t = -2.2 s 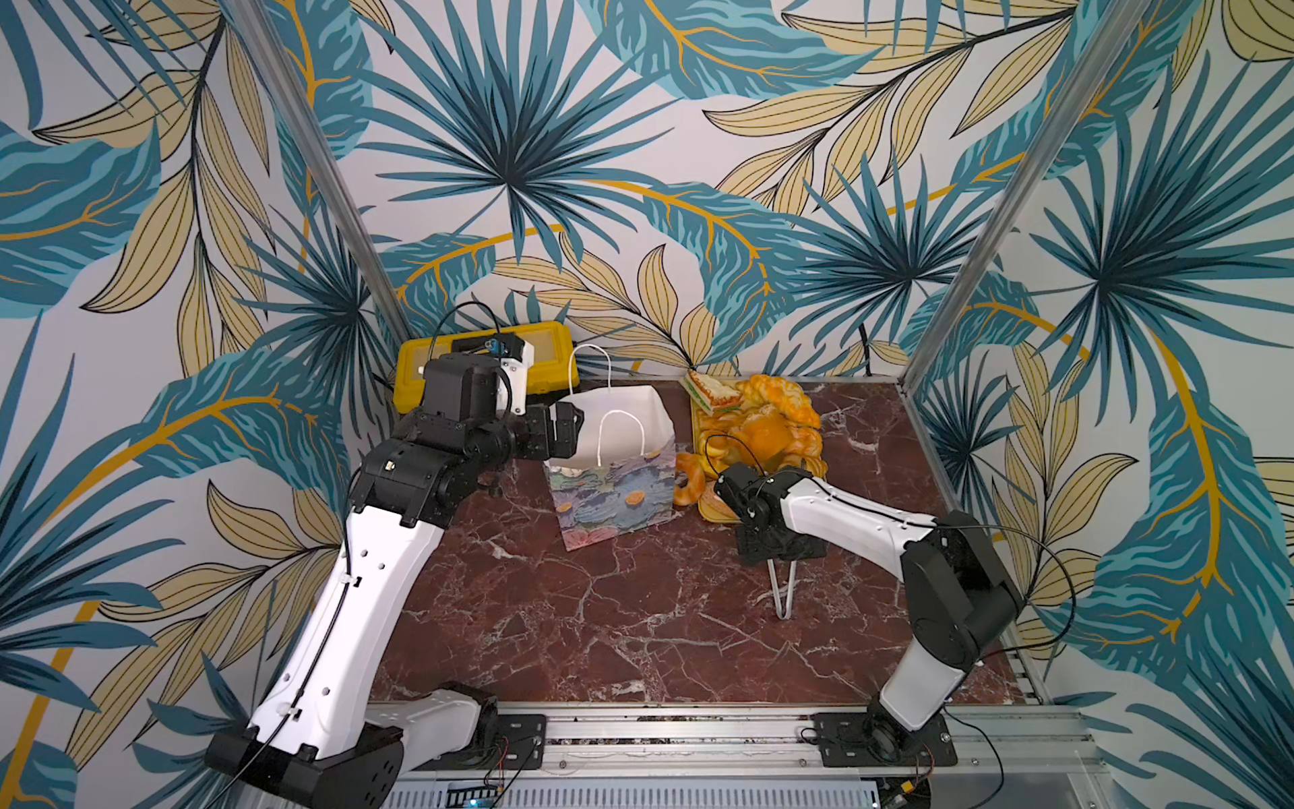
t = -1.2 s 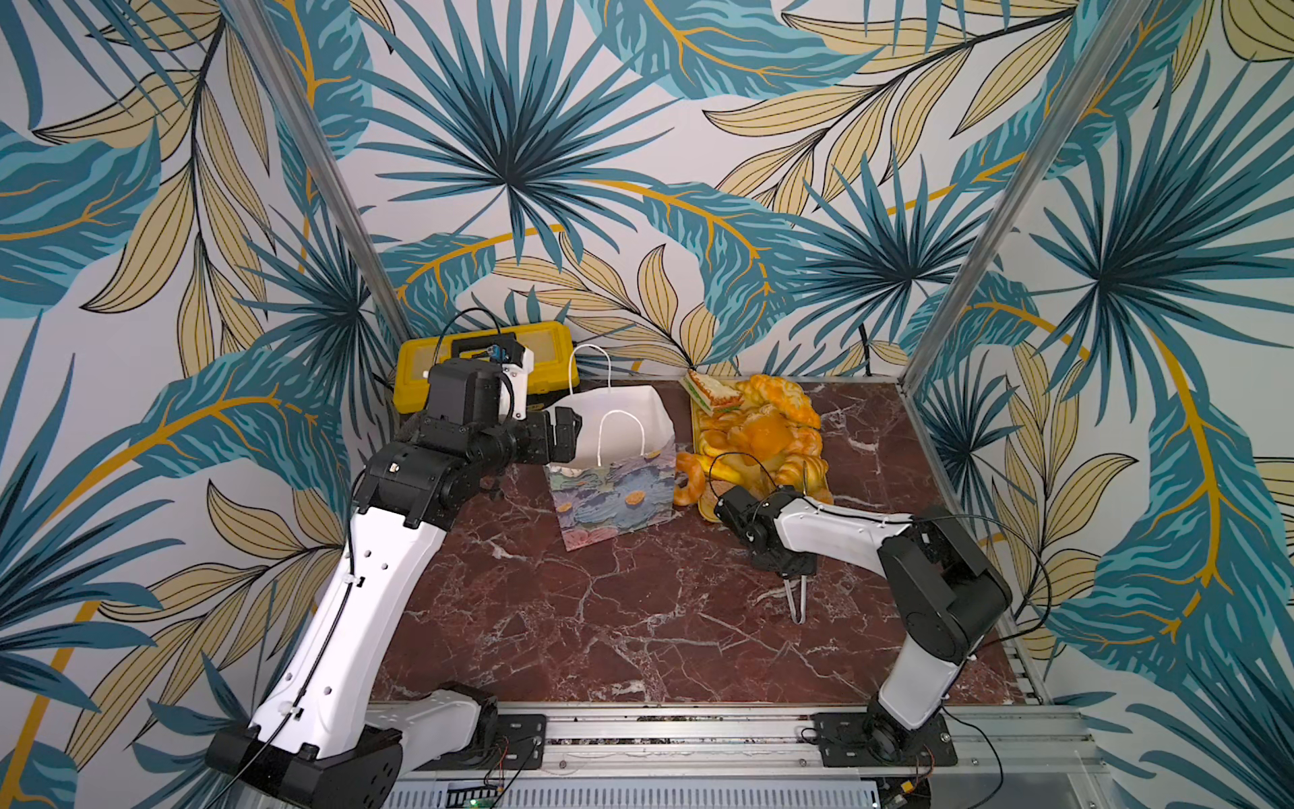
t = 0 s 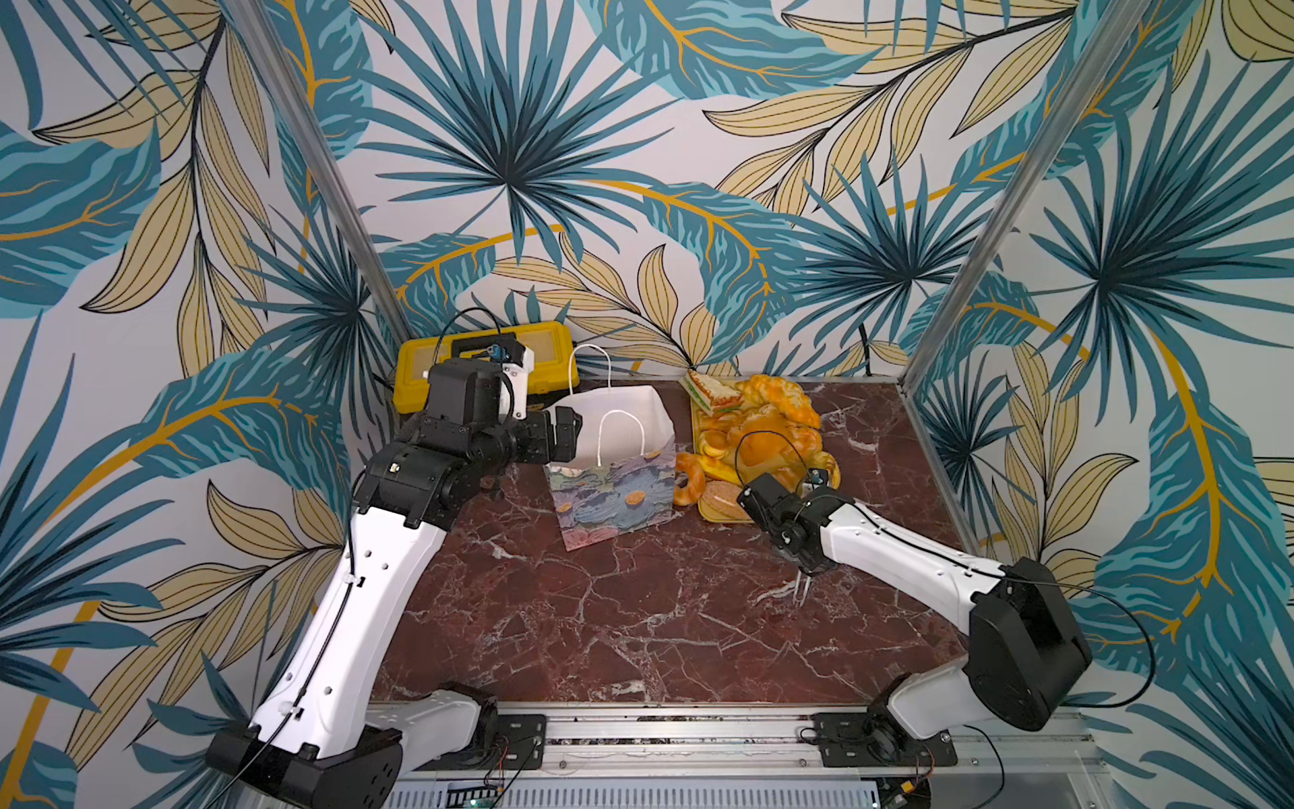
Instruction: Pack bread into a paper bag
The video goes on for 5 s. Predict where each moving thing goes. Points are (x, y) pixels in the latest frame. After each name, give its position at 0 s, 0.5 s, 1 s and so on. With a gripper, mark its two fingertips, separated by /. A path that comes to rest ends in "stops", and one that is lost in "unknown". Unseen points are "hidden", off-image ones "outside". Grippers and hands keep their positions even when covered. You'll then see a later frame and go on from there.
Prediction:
metal tongs with white handle: (809, 534) (811, 526) (837, 491) (815, 449) (752, 449) (736, 459) (706, 469) (700, 471) (707, 461) (740, 462) (804, 476)
small yellow pastry: (819, 467) (819, 459) (845, 411) (780, 368) (687, 378) (659, 386) (623, 409) (629, 411) hidden hidden hidden
robot's left gripper: (521, 419)/(580, 420) (521, 420)/(580, 422) (516, 423)/(576, 424) (507, 439)/(567, 439) (513, 439)/(562, 436) (534, 439)/(565, 437) stops
robot's right gripper: (806, 540)/(818, 543) (807, 532)/(819, 535) (828, 497)/(840, 500) (797, 462)/(809, 462) (735, 466)/(745, 464) (716, 476)/(726, 473) (688, 489)/(697, 485) (683, 490)/(698, 485) (680, 487)/(698, 480) (732, 458)/(754, 452) (794, 487)/(818, 486)

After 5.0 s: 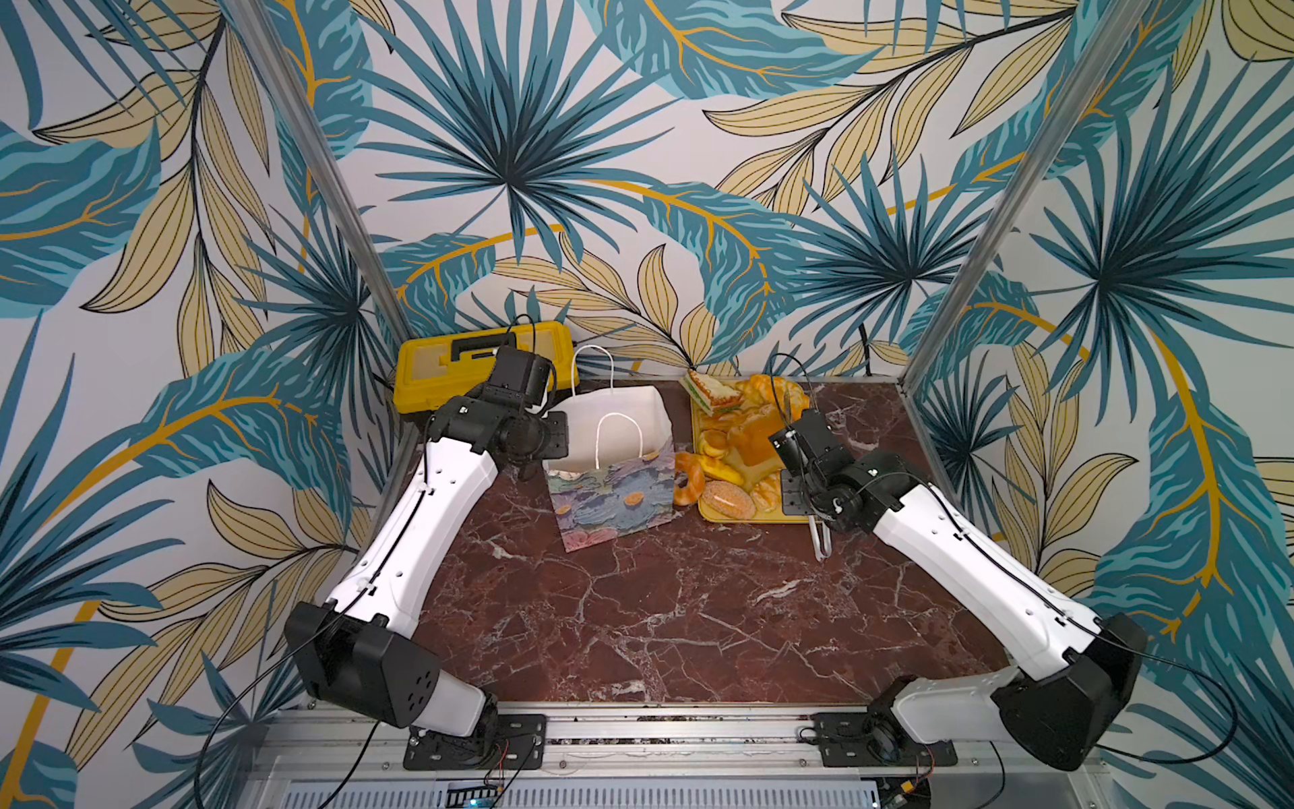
metal tongs with white handle: (805, 477) (787, 465) (776, 453) (777, 447) (778, 443) (779, 448) (780, 461) (781, 467) (782, 460) (782, 444) (784, 443)
robot's right gripper: (795, 487)/(819, 486) (766, 469)/(788, 470) (763, 466)/(787, 472) (764, 467)/(787, 474) (764, 459)/(787, 466) (759, 457)/(782, 463) (764, 476)/(786, 482) (769, 483)/(787, 488) (768, 476)/(786, 481) (767, 461)/(788, 467) (771, 465)/(792, 470)

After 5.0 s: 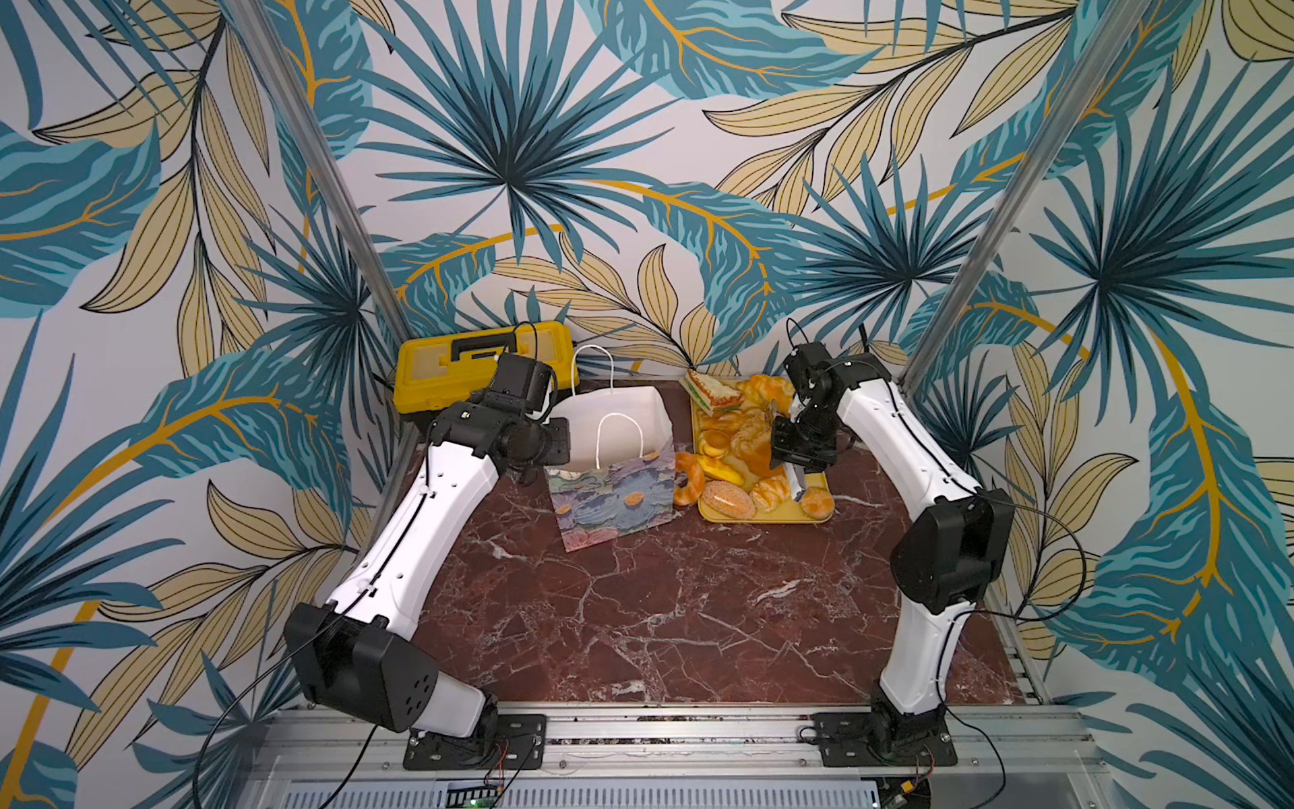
metal tongs with white handle: (784, 443) (784, 447) (785, 455) (788, 464) (792, 462) (792, 454) (776, 429) (747, 434) (709, 458) (700, 467) (700, 465)
large round orange bread: (758, 433) (758, 433) (758, 433) (758, 433) (760, 425) (756, 409) (724, 361) (678, 361) (626, 391) (617, 407) (611, 467)
robot's right gripper: (772, 465)/(793, 470) (771, 470)/(794, 474) (772, 476)/(794, 480) (775, 485)/(791, 487) (778, 493)/(789, 495) (783, 471)/(793, 473) (777, 436)/(786, 438) (717, 463)/(726, 462) (690, 486)/(698, 485) stops

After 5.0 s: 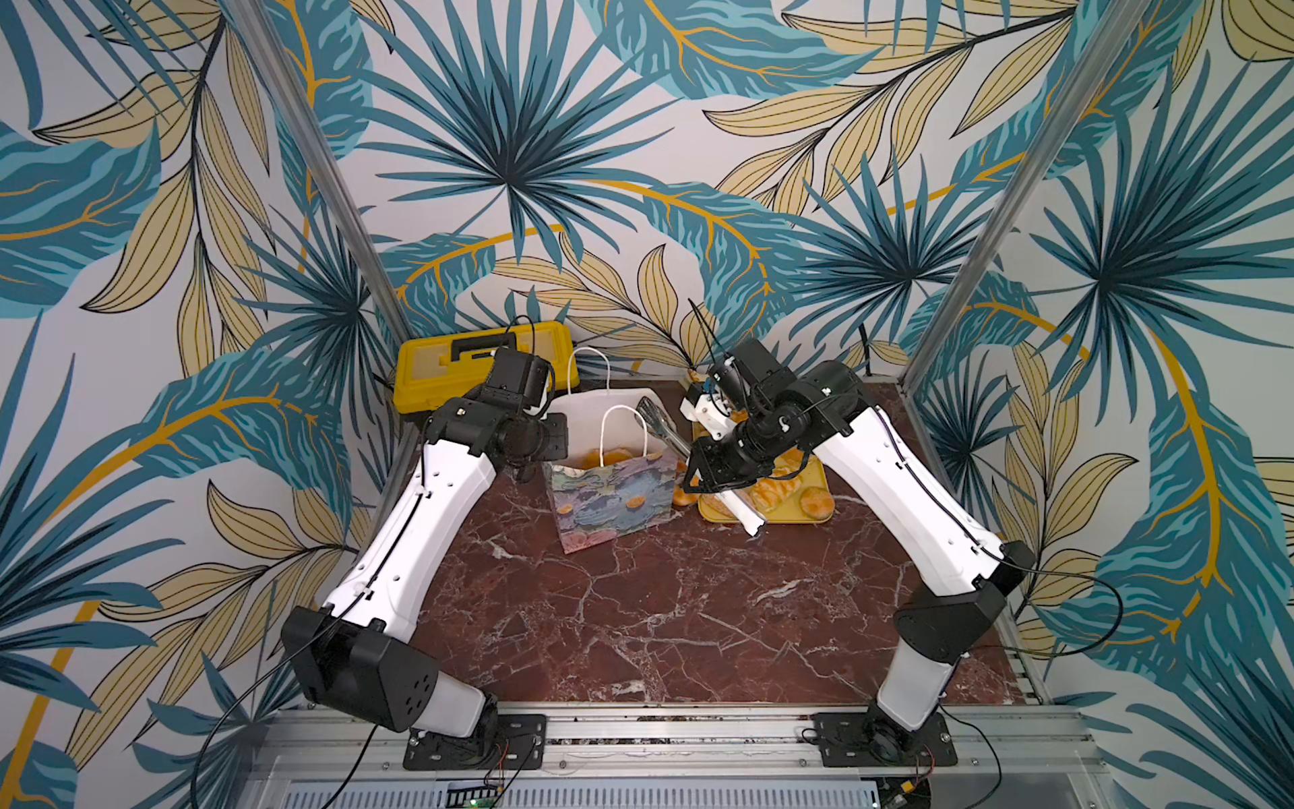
metal tongs with white handle: (700, 465) (712, 453) (795, 429) (781, 451) (753, 449) (735, 442) (722, 435) stops
robot's right gripper: (684, 488)/(697, 485) (697, 474)/(711, 470) (777, 445)/(796, 442) (767, 471)/(785, 470) (734, 464)/(751, 467) (716, 448)/(729, 458) (702, 440)/(710, 455) (700, 433)/(705, 449) stops

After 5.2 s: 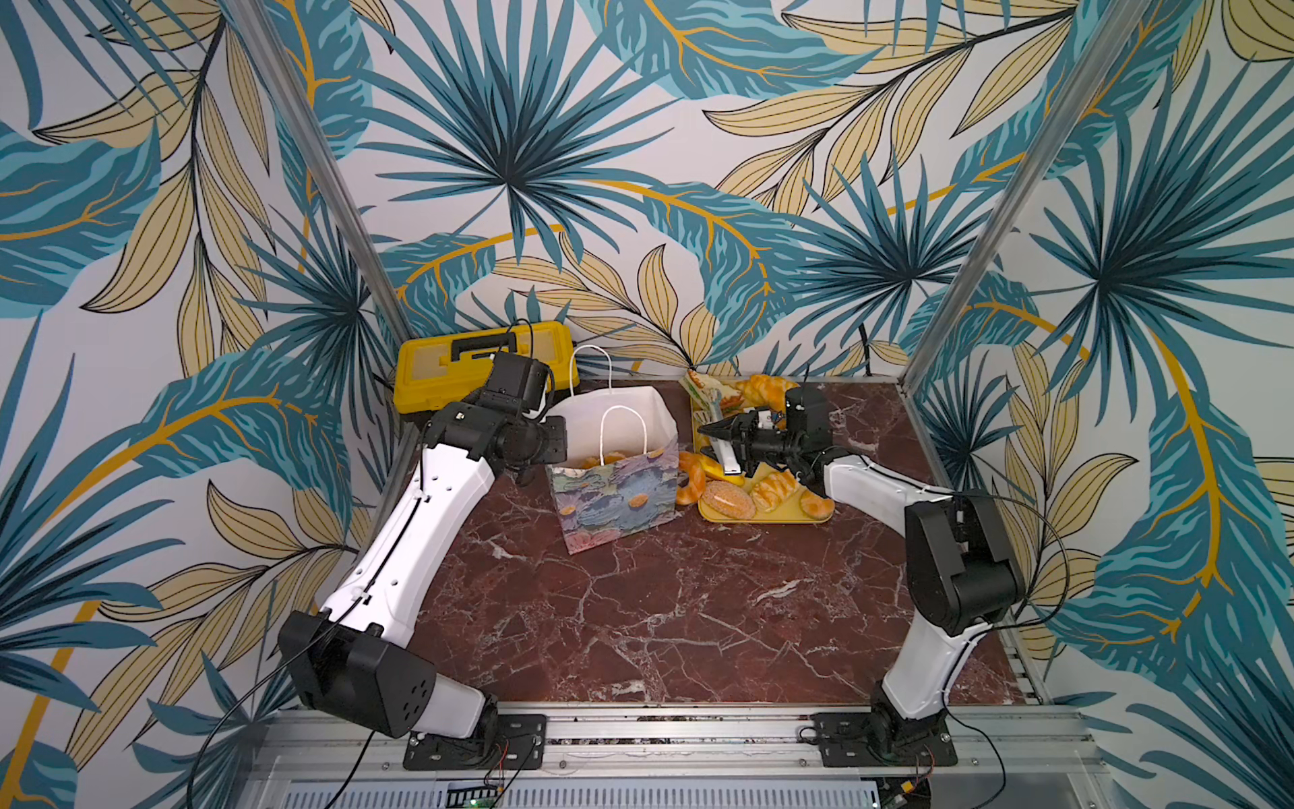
metal tongs with white handle: (716, 429) (716, 431) (717, 432) (718, 435) (721, 434) (727, 432) (730, 433) (756, 436) (789, 439) (800, 473) (761, 487)
triangular sandwich: (712, 392) (712, 392) (712, 392) (712, 392) (712, 392) (712, 392) (712, 392) (724, 375) (740, 354) (727, 362) (667, 388)
robot's right gripper: (701, 428)/(703, 446) (696, 431)/(699, 449) (696, 435)/(700, 452) (701, 440)/(705, 456) (701, 439)/(705, 456) (717, 426)/(719, 443) (714, 435)/(716, 447) (726, 438)/(729, 449) (765, 453)/(774, 458) (781, 492)/(791, 492) (739, 516)/(748, 513)

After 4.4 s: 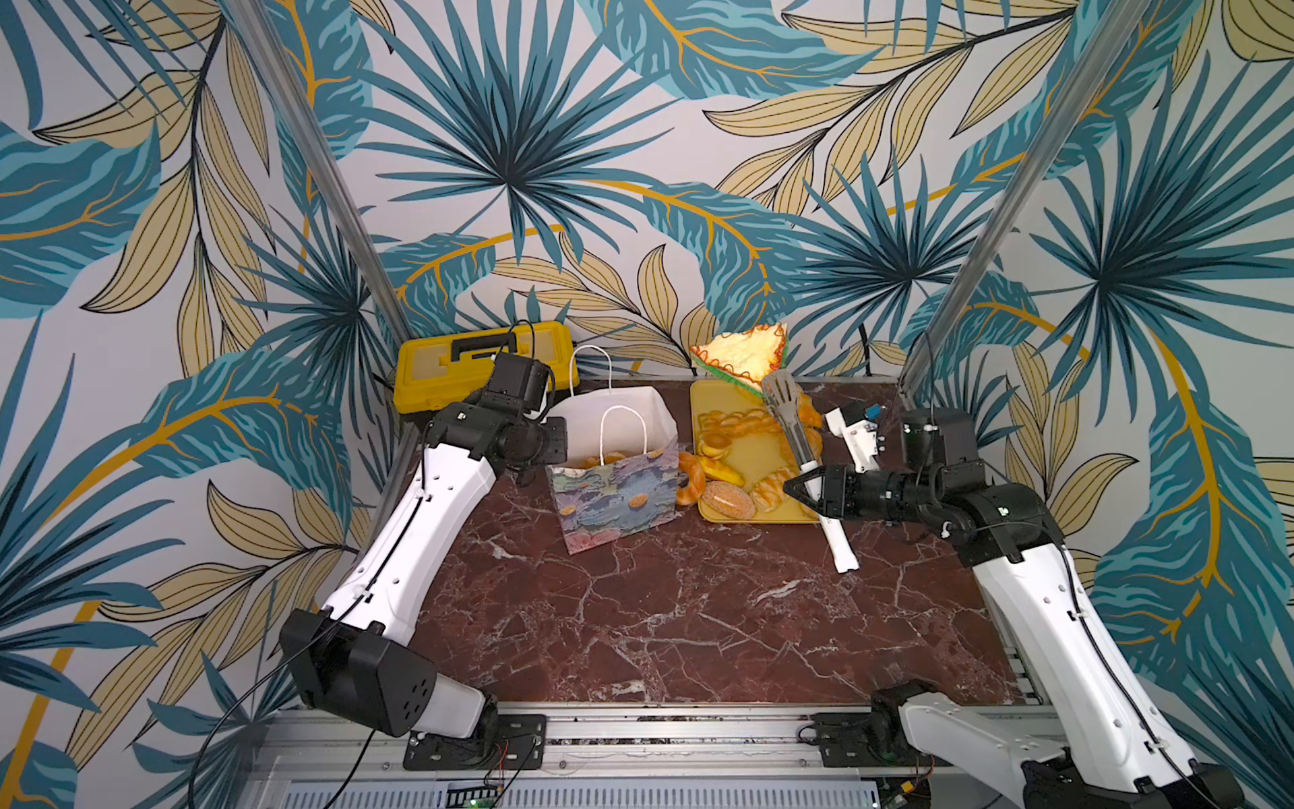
metal tongs with white handle: (809, 469) (764, 487) (748, 485) (732, 483) (750, 471) (807, 461) (795, 440) (770, 418) (770, 407) (766, 412) (765, 420)
triangular sandwich: (742, 356) (669, 384) (656, 403) (643, 423) stops
robot's right gripper: (784, 487)/(794, 487) (745, 513)/(754, 510) (722, 510)/(731, 507) (714, 510)/(729, 504) (731, 493)/(750, 487) (784, 479)/(808, 480) (768, 445)/(785, 456) (747, 411)/(750, 430) (747, 391)/(744, 410) (748, 393)/(744, 412) (746, 405)/(741, 425)

